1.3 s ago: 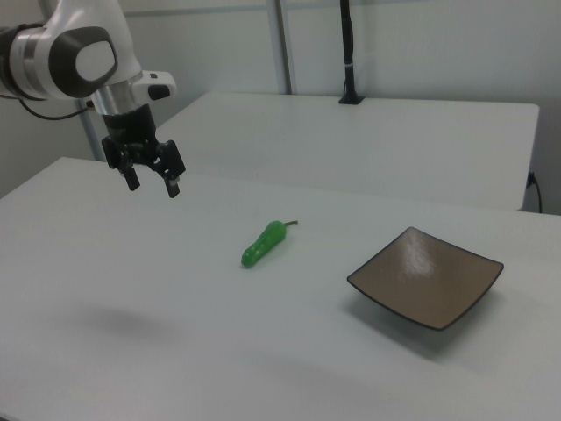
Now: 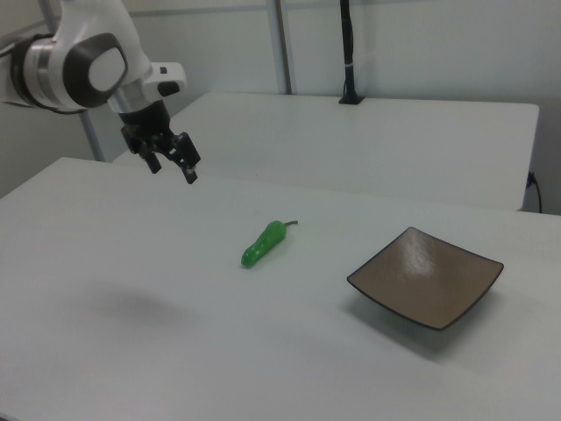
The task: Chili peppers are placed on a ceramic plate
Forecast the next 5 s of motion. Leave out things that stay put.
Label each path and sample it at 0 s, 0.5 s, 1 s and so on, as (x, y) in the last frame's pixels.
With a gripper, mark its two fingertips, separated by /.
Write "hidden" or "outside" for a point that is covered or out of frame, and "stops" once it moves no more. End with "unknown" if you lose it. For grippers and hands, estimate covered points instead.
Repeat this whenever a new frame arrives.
green chili pepper: (266, 242) (266, 242) (266, 242) (266, 242) (266, 242) (266, 239) (266, 230) (283, 224) (336, 227) (376, 239) (399, 264)
gripper: (194, 180)/(161, 171) (243, 187)/(212, 176) (268, 217)/(239, 204) (276, 227)/(246, 214) (278, 242)/(249, 229) (271, 246)/(259, 240) (275, 228)/(265, 224) (284, 221)/(272, 219) (337, 219)/(323, 216) (404, 240)/(389, 236) (423, 246)/(384, 235)

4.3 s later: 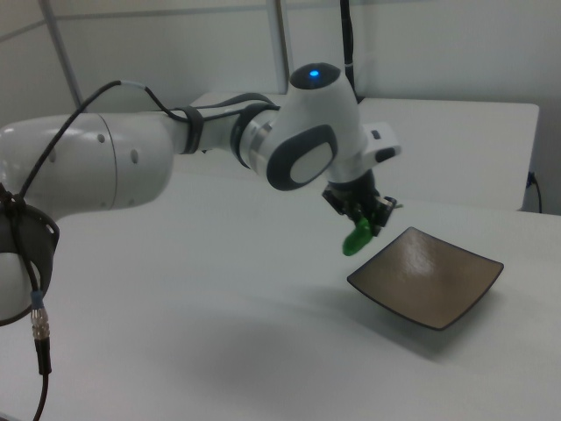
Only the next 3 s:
green chili pepper: (367, 229) (390, 254) (408, 273) stops
gripper: (375, 232)/(361, 228) (422, 249)/(395, 241) (415, 246)/(373, 234) (356, 243)/(318, 224) (290, 224)/(255, 203) (230, 208)/(195, 189) (191, 197)/(157, 182)

